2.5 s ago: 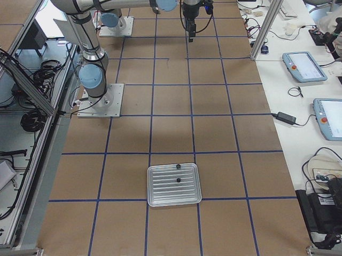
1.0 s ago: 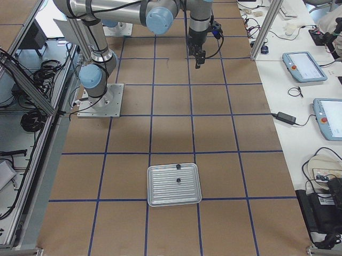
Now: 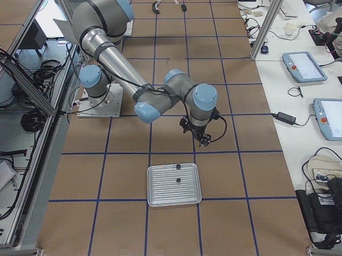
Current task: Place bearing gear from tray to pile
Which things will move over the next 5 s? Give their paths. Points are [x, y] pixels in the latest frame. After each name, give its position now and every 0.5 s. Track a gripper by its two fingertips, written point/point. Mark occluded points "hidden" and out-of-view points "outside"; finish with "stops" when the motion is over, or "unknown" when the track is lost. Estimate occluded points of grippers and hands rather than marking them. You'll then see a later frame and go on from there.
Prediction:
small black bearing gear: [178, 180] [178, 180] [178, 180] [178, 180] [178, 180] [179, 180] [179, 181] [182, 150] [185, 104] [188, 59] [183, 41]
robot's right gripper: [184, 141]/[198, 154] [179, 168]/[191, 181] [177, 173]/[189, 186] [176, 175]/[188, 186] [177, 176]/[186, 186] [178, 179]/[183, 184] [178, 181]/[182, 184] [191, 151]/[195, 154] [192, 86]/[195, 89] [185, 49]/[187, 51] [180, 34]/[181, 36]

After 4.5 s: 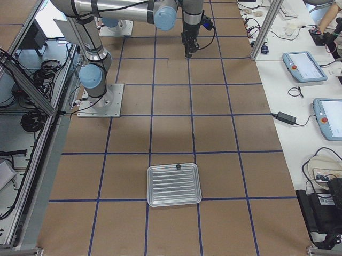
small black bearing gear: [188, 57] [183, 41] [180, 40] [179, 47] [178, 54] [177, 53] [176, 53] stops
robot's left gripper: outside outside outside outside outside [184, 13]/[183, 20] [184, 32]/[181, 39] [181, 43]/[177, 50] [178, 45]/[173, 52] [177, 47]/[173, 53] [175, 51]/[175, 52]
robot's right gripper: [185, 48]/[187, 50] [180, 34]/[181, 36] [182, 33]/[182, 35] [185, 30]/[187, 38] [194, 48]/[201, 58] [189, 95]/[201, 107] [183, 138]/[198, 148] [176, 161]/[191, 167] [171, 164]/[186, 168] stops

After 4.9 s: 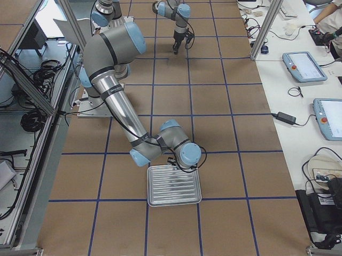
small black bearing gear: [176, 53] [180, 35] [183, 17] hidden hidden hidden hidden hidden hidden hidden hidden
small black bearing gear: [178, 166] hidden hidden hidden hidden [184, 64] [186, 43] [189, 36] [192, 49] [193, 55] [193, 55]
robot's left gripper: [175, 50]/[174, 52] [179, 46]/[178, 47] [188, 17]/[188, 19] outside outside [171, 2]/[171, 3] [171, 0]/[170, 3] outside/[173, 0] outside outside/[186, 4] [194, 17]/[192, 24]
robot's right gripper: [173, 164]/[186, 167] [176, 166]/[183, 167] [177, 166]/[181, 167] [176, 153]/[180, 155] [182, 109]/[186, 111] [182, 62]/[185, 65] [185, 36]/[187, 39] [186, 29]/[187, 31] [186, 27]/[189, 32] [192, 21]/[197, 31] [191, 28]/[194, 38]

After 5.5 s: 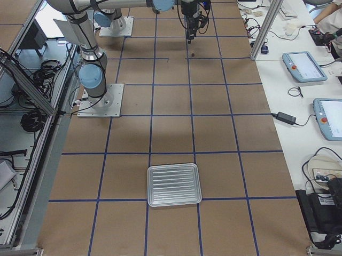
small black bearing gear: [193, 55] [193, 55] [193, 55] [193, 55] [194, 53] [195, 48] hidden hidden hidden hidden hidden
robot's left gripper: [193, 36]/[189, 42] [194, 45]/[188, 52] [194, 49]/[188, 55] [194, 50]/[189, 55] [192, 53]/[190, 55] [194, 50]/[193, 51] [198, 28]/[197, 29] [193, 5]/[193, 6] outside outside outside

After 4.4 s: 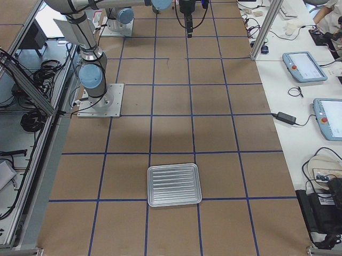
robot's left gripper: outside outside outside outside/[175, 0] [174, 1]/[174, 1] [173, 1]/[173, 1] [173, 1]/[172, 2] outside outside outside outside

